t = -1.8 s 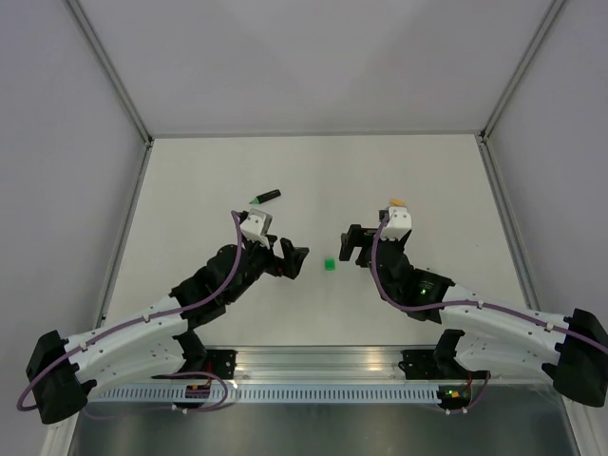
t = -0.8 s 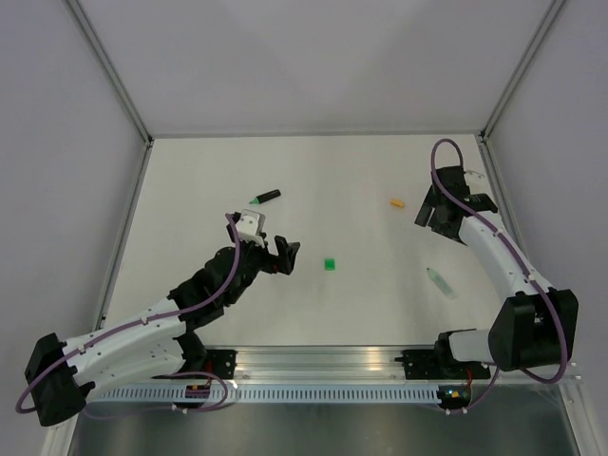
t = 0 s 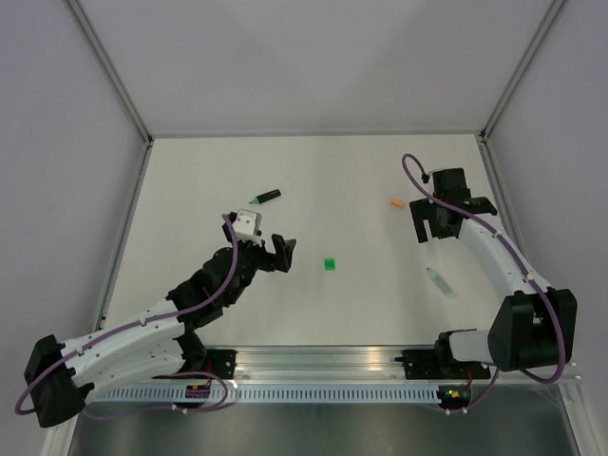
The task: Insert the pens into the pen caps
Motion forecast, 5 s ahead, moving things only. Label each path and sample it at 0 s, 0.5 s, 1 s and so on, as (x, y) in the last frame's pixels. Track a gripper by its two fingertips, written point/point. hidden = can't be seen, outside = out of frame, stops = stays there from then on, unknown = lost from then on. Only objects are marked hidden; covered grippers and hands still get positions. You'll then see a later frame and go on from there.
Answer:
pale green highlighter pen: (442, 283) (442, 283) (439, 286) (435, 285) (393, 256) (368, 237) (346, 238) (325, 241) (318, 247) (316, 256) (319, 267)
robot's left gripper: (263, 231)/(293, 239) (248, 232)/(279, 237) (244, 230)/(275, 235) (243, 230)/(274, 234) (248, 232)/(279, 237) (265, 239)/(294, 248) (283, 244)/(308, 257) (297, 249)/(317, 264) (303, 251)/(319, 264) (313, 260)/(314, 262) (324, 276)/(324, 278)
robot's right gripper: (426, 237)/(458, 230) (426, 287)/(449, 269) (427, 296)/(445, 281) (433, 292)/(438, 288) (393, 260)/(398, 257) (371, 245)/(378, 244) (334, 240)/(341, 239) (323, 237)/(329, 238) (304, 248)/(311, 249) (298, 249)/(315, 247) (309, 259)/(312, 255)

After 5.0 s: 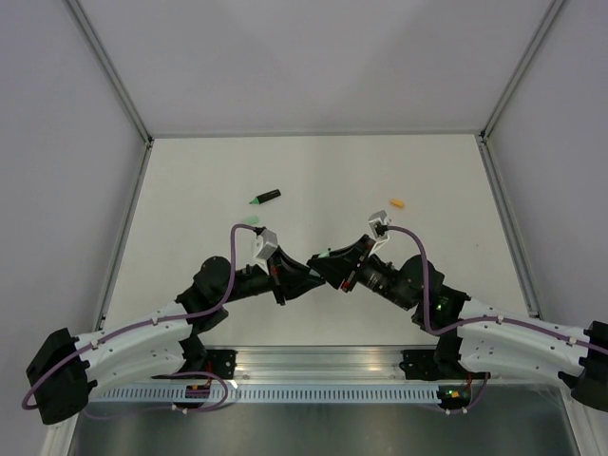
pale green highlighter pen: (319, 268) (318, 271) (315, 274) (296, 252) (268, 234) (245, 230) (239, 231) stops
bright green pen cap: hidden hidden hidden hidden (330, 264) hidden hidden hidden (352, 250) hidden (352, 250)
robot's left gripper: (325, 276)/(325, 279) (325, 279)/(326, 295) (326, 286)/(326, 287) (317, 268)/(318, 269) (277, 240)/(278, 241) (254, 236)/(256, 236) stops
robot's right gripper: (309, 259)/(312, 256) (306, 261)/(308, 259) (302, 267)/(304, 264) (314, 262)/(331, 247) (336, 251)/(356, 244) (330, 264)/(333, 263) (319, 272)/(319, 272) (341, 258)/(341, 258) (357, 249)/(361, 249) (353, 245)/(372, 248) (352, 241)/(368, 251)

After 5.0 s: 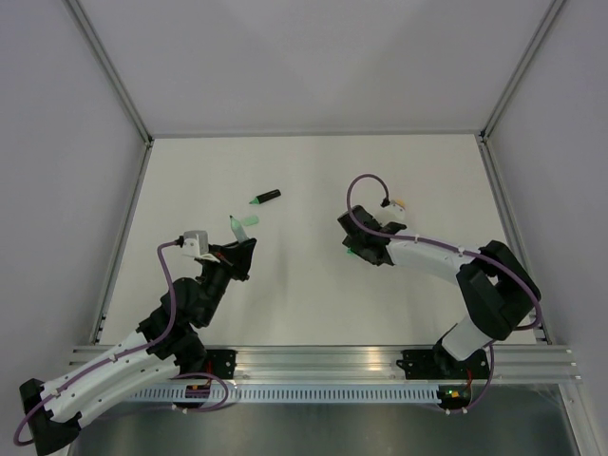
bright green pen cap: (352, 250) hidden hidden hidden (352, 250) (352, 250) (348, 245) (342, 244) stops
robot's right gripper: (353, 241)/(367, 250) (350, 241)/(359, 259) (355, 241)/(361, 261) (353, 240)/(358, 258) (351, 241)/(355, 256) (359, 242)/(362, 255) (354, 241)/(356, 246) (341, 223)/(347, 232) (347, 219)/(364, 226) (336, 232)/(355, 240) (332, 238)/(352, 244)

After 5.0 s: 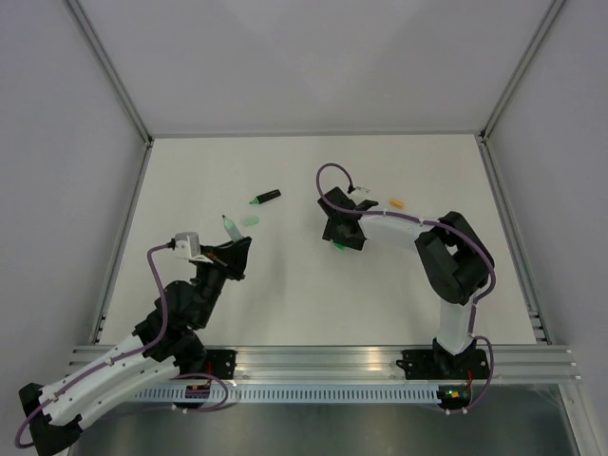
pale green highlighter pen: (234, 231) (233, 231) (232, 231) (231, 231) (228, 231) (223, 232) (220, 232) (220, 232) (219, 233) (219, 233) (226, 233)
bright green pen cap: (340, 243) (342, 243) hidden hidden hidden hidden (329, 265) stops
robot's left gripper: (246, 236)/(248, 236) (245, 236)/(247, 236) (246, 236)/(247, 236) (244, 236)/(245, 236) (244, 237)/(245, 237) (242, 237)/(243, 237) (235, 237)/(236, 236) stops
robot's right gripper: (333, 238)/(352, 244) (338, 242)/(349, 241) (331, 246)/(339, 238) (322, 264)/(328, 253) (325, 270)/(334, 255) (318, 223)/(336, 220) (329, 239)/(341, 254) (323, 250)/(331, 266) (329, 252)/(338, 268) (330, 256)/(339, 272) (331, 259)/(337, 271)

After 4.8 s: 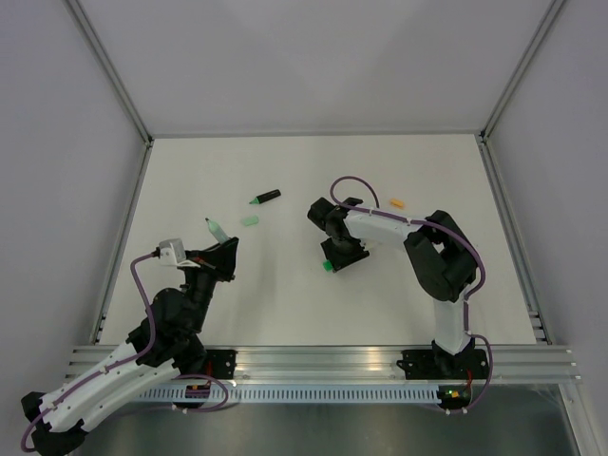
pale green highlighter pen: (219, 233) (241, 235) (264, 237) (298, 250) (307, 252) (308, 252) (307, 251) stops
bright green pen cap: (329, 265) (337, 266) (345, 267) hidden hidden (326, 213) (315, 221) (309, 230) stops
robot's left gripper: (233, 237)/(235, 237) (235, 237)/(236, 237) (272, 244)/(274, 245) (311, 264)/(312, 265) (313, 262)/(314, 263) stops
robot's right gripper: (331, 259)/(337, 271) (333, 262)/(336, 268) (347, 263)/(352, 268) (372, 214)/(379, 218) (353, 194)/(360, 195) (323, 207)/(329, 206) (314, 213)/(321, 212) (309, 221)/(316, 221) (303, 232)/(311, 231) (300, 239)/(315, 236) (298, 229)/(326, 224)

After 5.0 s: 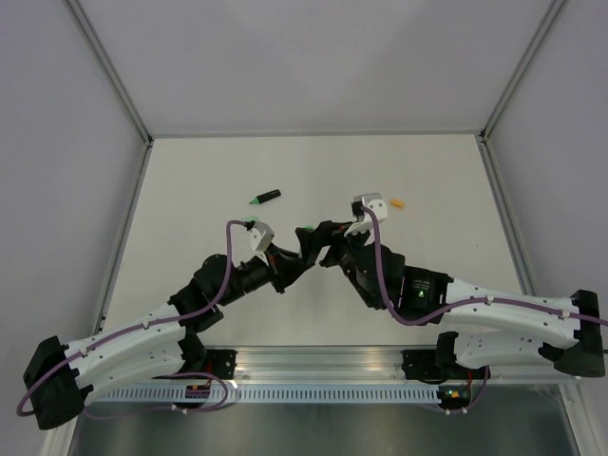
pale green highlighter pen: (303, 249) (303, 251) (303, 260) (303, 270) (306, 274) (312, 264) (308, 253) (309, 248) (283, 236) (258, 227) (242, 229)
bright green pen cap: (307, 232) (305, 239) (304, 249) (304, 259) (308, 265) (314, 254) (313, 235) (317, 222) hidden hidden hidden
robot's left gripper: (312, 258)/(313, 259) (312, 259)/(313, 260) (310, 272)/(311, 273) (305, 281)/(306, 283) (307, 286)/(308, 287) (316, 277)/(317, 278) (317, 260)/(318, 262) (316, 259)/(317, 260) (303, 247)/(305, 248) (265, 234)/(267, 234) (251, 235)/(253, 235)
robot's right gripper: (298, 228)/(325, 222) (297, 224)/(314, 221) (303, 240)/(310, 239) (301, 251)/(307, 250) (306, 258)/(311, 257) (313, 244)/(319, 243) (302, 235)/(318, 231) (310, 223)/(318, 222) (334, 204)/(340, 205) (331, 249)/(341, 249) (307, 230)/(322, 226)

